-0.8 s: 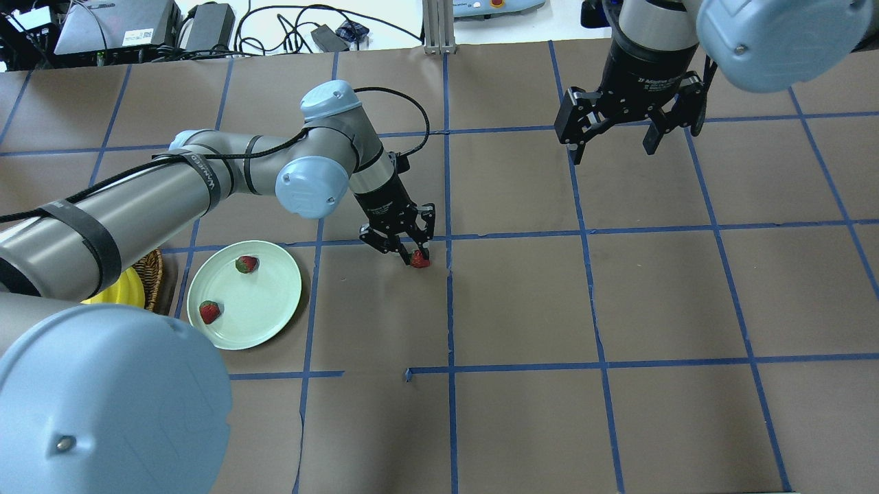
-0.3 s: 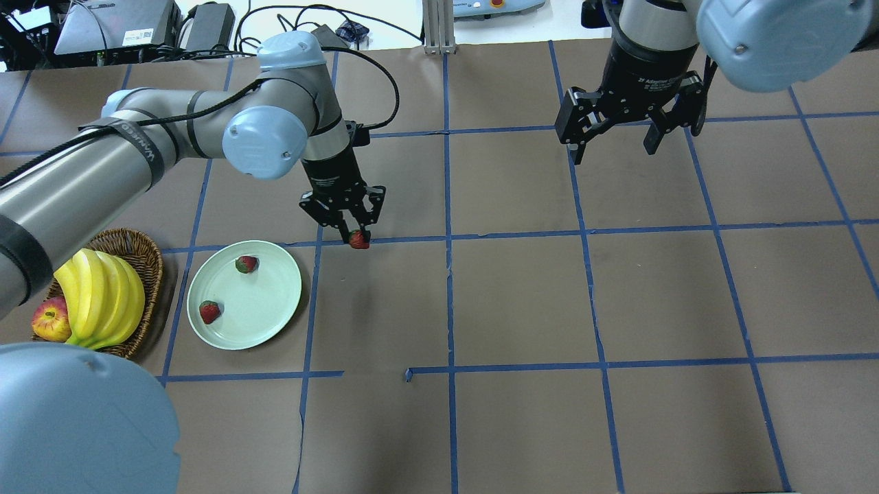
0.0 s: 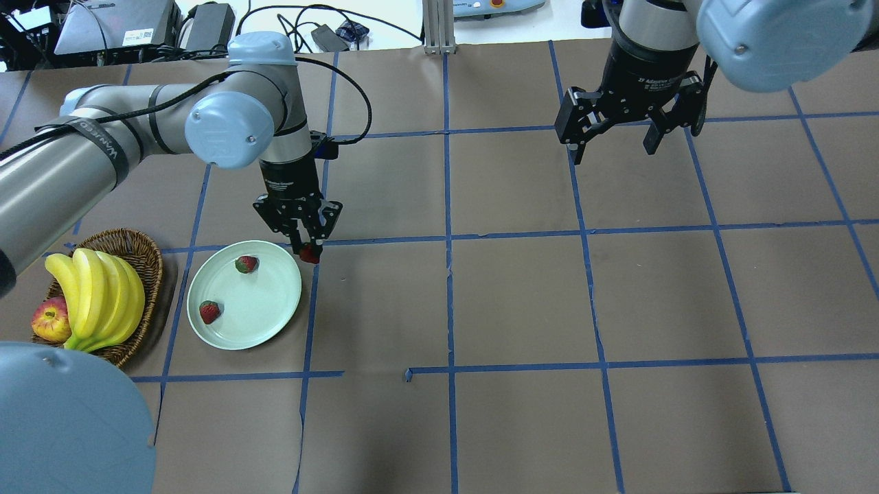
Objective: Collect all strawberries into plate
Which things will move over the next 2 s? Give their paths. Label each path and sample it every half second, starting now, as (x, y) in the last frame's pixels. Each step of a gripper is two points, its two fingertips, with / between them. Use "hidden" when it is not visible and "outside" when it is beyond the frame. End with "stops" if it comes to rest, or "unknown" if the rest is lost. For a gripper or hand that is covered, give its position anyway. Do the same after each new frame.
red strawberry: (309, 252) (255, 285) (263, 304) (266, 301) (270, 298)
robot's left gripper: (301, 252)/(319, 253) (242, 281)/(258, 285) (227, 270)/(263, 278) (207, 203)/(262, 208) (225, 158)/(289, 155)

